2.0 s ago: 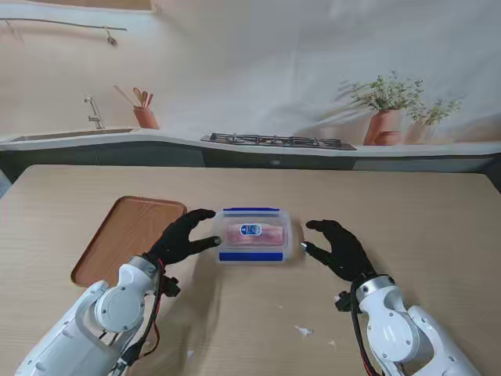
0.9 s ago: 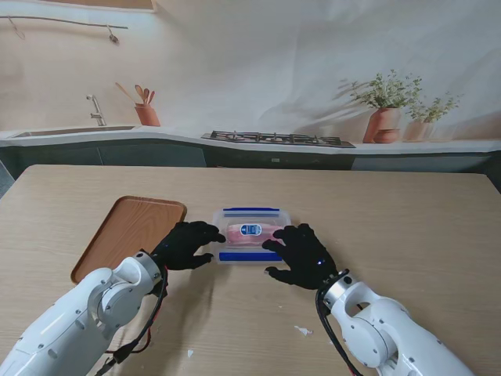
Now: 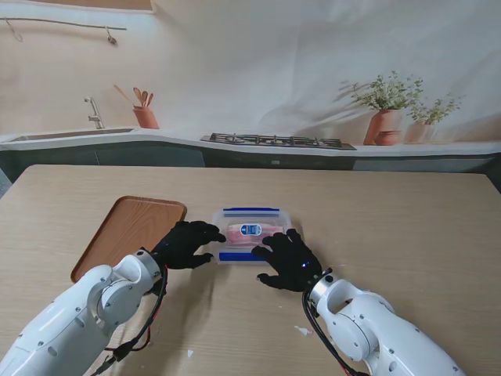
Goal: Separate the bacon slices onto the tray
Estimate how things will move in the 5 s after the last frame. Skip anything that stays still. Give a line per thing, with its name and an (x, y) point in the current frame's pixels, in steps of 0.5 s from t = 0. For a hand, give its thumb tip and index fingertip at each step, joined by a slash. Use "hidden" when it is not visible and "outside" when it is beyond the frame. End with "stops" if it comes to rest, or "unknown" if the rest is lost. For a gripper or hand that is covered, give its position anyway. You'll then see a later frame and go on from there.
right robot hand: (258, 277)/(251, 251) (254, 274)/(249, 251) (254, 274)/(248, 251) (252, 275)/(248, 253) (253, 271)/(248, 249) (257, 259)/(251, 242) (264, 243)/(256, 232) (260, 227)/(255, 217) (257, 221)/(253, 212) stops

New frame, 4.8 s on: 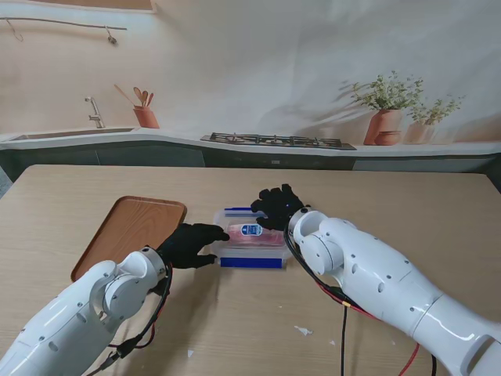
left robot hand: (216, 258)/(229, 237) (217, 258)/(230, 237) (217, 258)/(230, 237) (218, 256)/(228, 235) (216, 247)/(219, 229) (212, 232)/(202, 223) (216, 240)/(206, 233) (217, 242)/(208, 236) (219, 242)/(209, 237) stops
right robot hand: (256, 220)/(252, 210) (255, 218)/(251, 207) (256, 217)/(252, 202) (261, 215)/(258, 197) (270, 216)/(272, 201) (286, 225)/(295, 219) (287, 231)/(298, 225) (283, 232)/(295, 227) (279, 228)/(293, 226) (279, 224)/(293, 223) (281, 219)/(295, 222)

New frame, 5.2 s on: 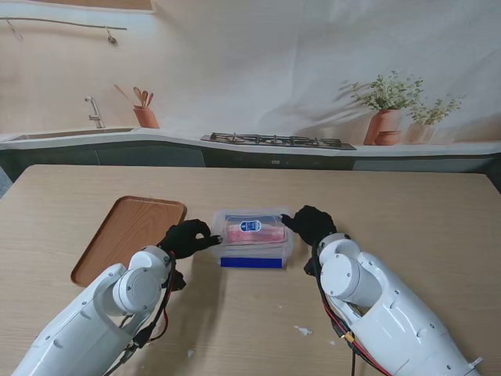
clear plastic container with blue latches: (253, 238) (254, 238) (255, 239) (262, 239) stops
clear plastic lid with blue label: (252, 230) (253, 231) (254, 232) (262, 233) (263, 233) (264, 229) (270, 229) (277, 231) stops
left robot hand: (222, 239)/(210, 234) (225, 242)/(210, 235) (227, 243)/(210, 236) (234, 244)/(218, 238) (234, 244)/(219, 238) (235, 240)/(220, 234) (241, 241)/(227, 235) (246, 243)/(234, 237) (246, 245)/(236, 238) (246, 247)/(238, 240) (243, 244)/(234, 236)
right robot hand: (282, 216)/(295, 221) (284, 222)/(297, 226) (289, 223)/(301, 226) (294, 222)/(305, 227) (293, 226)/(305, 228) (291, 221)/(305, 224) (299, 221)/(312, 225) (304, 224)/(317, 227) (306, 225)/(320, 227) stops

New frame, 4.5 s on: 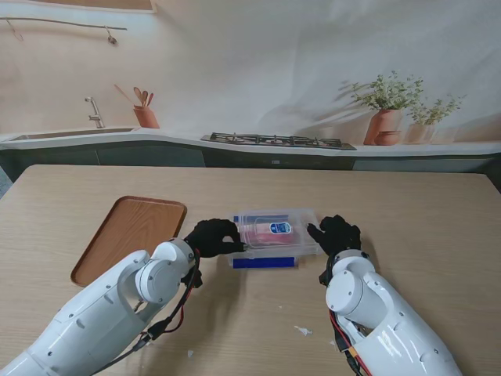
clear plastic lid with blue label: (281, 231) (279, 231) (276, 230) (274, 230) (274, 230) (274, 230) (274, 229) (272, 229) (274, 225) (287, 225) (304, 226)
left robot hand: (246, 247)/(238, 240) (243, 244)/(234, 236) (240, 242)/(231, 232) (237, 240)/(227, 228) (244, 241)/(241, 224) (247, 248)/(247, 229) (247, 248)/(248, 229) (249, 247)/(250, 228) (250, 238)/(250, 218) (239, 233)/(238, 212) (227, 228)/(223, 208)
right robot hand: (308, 226)/(321, 226) (308, 225)/(320, 223) (308, 224)/(320, 221) (308, 223)/(319, 220) (311, 226)/(321, 232) (305, 227)/(319, 237) (302, 230)/(316, 237) (302, 233)/(316, 240) (306, 228)/(318, 238) (321, 221)/(332, 233) (340, 213)/(350, 227)

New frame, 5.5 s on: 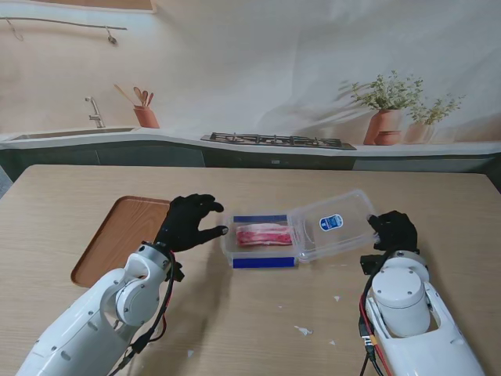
clear plastic lid with blue label: (332, 226) (354, 236) (366, 244) (363, 254) stops
left robot hand: (227, 230)/(223, 209) (228, 230)/(223, 210) (228, 230)/(224, 211) (227, 230)/(223, 211) (226, 231)/(222, 211) (222, 241)/(219, 215) (221, 247)/(220, 220) (224, 251)/(225, 225) stops
right robot hand: (369, 219)/(377, 235) (389, 231)/(396, 247) (400, 248)/(410, 248) (395, 240)/(421, 228) (372, 222)/(387, 199) (302, 214)/(304, 196) (260, 217)/(258, 206) (254, 227)/(253, 218) (252, 235)/(252, 226) (249, 236)/(251, 225) (247, 235)/(251, 226)

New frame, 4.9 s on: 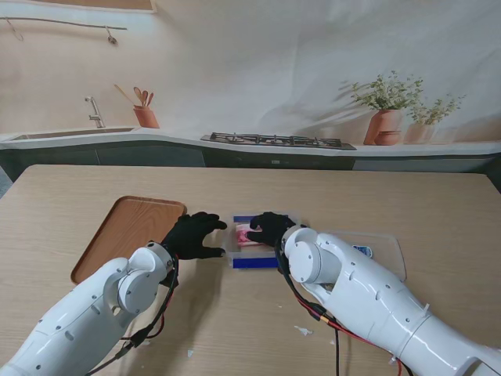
pink bacon slices: (264, 234) (261, 238) (259, 241) (258, 244) stops
left robot hand: (225, 252)/(226, 226) (224, 252)/(226, 226) (224, 252)/(226, 226) (224, 252)/(226, 226) (224, 251)/(226, 226) (224, 251)/(226, 226) (227, 246)/(228, 222) (242, 240)/(243, 222) (260, 244)/(259, 229) (269, 250)/(266, 236) (272, 250)/(267, 237)
right robot hand: (247, 235)/(251, 226) (245, 237)/(249, 228) (243, 238)/(247, 231) (242, 240)/(245, 234) (239, 235)/(240, 226) (278, 226)/(279, 208) (295, 238)/(299, 221) (298, 243)/(302, 227) stops

